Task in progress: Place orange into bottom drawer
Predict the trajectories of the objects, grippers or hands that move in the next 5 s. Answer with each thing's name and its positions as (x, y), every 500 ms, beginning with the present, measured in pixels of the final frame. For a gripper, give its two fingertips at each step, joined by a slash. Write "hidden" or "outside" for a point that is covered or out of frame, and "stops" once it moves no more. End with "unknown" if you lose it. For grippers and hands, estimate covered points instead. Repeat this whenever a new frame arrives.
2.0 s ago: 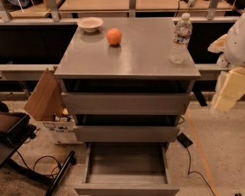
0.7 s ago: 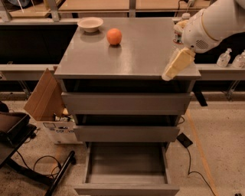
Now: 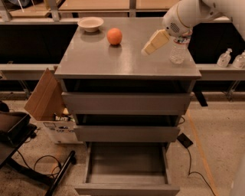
orange: (114, 37) (114, 37) (114, 37) (114, 37) (114, 37) (114, 37) (114, 37) (114, 37) (114, 37) (112, 37) (107, 38)
clear plastic water bottle: (181, 39) (181, 39) (181, 39) (181, 39) (181, 39) (181, 38) (180, 37) (177, 36) stops
robot gripper: (144, 53)/(164, 24) (143, 50)/(163, 22) (140, 46)/(160, 21) (134, 43)/(153, 23) (129, 35)/(143, 24) (123, 35)/(136, 25) (114, 36)/(126, 26) (107, 36)/(118, 28) (101, 37)/(112, 29) (97, 39)/(109, 30) (98, 40)/(108, 32)

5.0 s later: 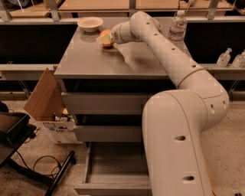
orange: (107, 38) (105, 38) (105, 38) (105, 38) (110, 34) (117, 27) (125, 20) (133, 48) (140, 76) (141, 86) (143, 114)
robot gripper: (98, 40)/(108, 32) (98, 42)/(107, 33) (98, 42)/(106, 33) (98, 43)/(106, 34) (102, 40)/(111, 29) (108, 35)/(119, 22) (114, 30)/(126, 15) (119, 59)/(134, 42) (125, 87)/(142, 69) (127, 95)/(142, 79) (132, 122)/(142, 110)

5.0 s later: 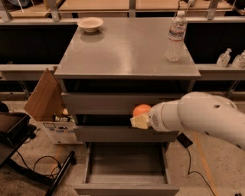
orange: (143, 114) (142, 135) (141, 142) (139, 146) (137, 154) (136, 159) (136, 161) (132, 162) stops
robot gripper: (132, 122)/(142, 110) (132, 142)/(141, 132) (131, 149)/(139, 139) (130, 152)/(137, 143) (129, 160)/(135, 152) (129, 164)/(135, 157) (128, 165)/(134, 158) (125, 165)/(130, 158) (125, 163)/(129, 157) (125, 160)/(129, 156) (125, 160)/(129, 157)

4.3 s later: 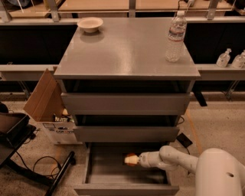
orange: (132, 160) (132, 160) (131, 160) (131, 161) (130, 161) (106, 160) (97, 158) stops
robot gripper: (125, 160)/(129, 156) (125, 160)/(129, 156) (125, 160)/(129, 157) (125, 160)/(129, 157) (124, 160)/(128, 157) (121, 158)/(126, 156) (120, 158)/(126, 156) (120, 158)/(126, 156) (124, 159)/(129, 158) (135, 165)/(140, 162) (147, 170)/(151, 167)

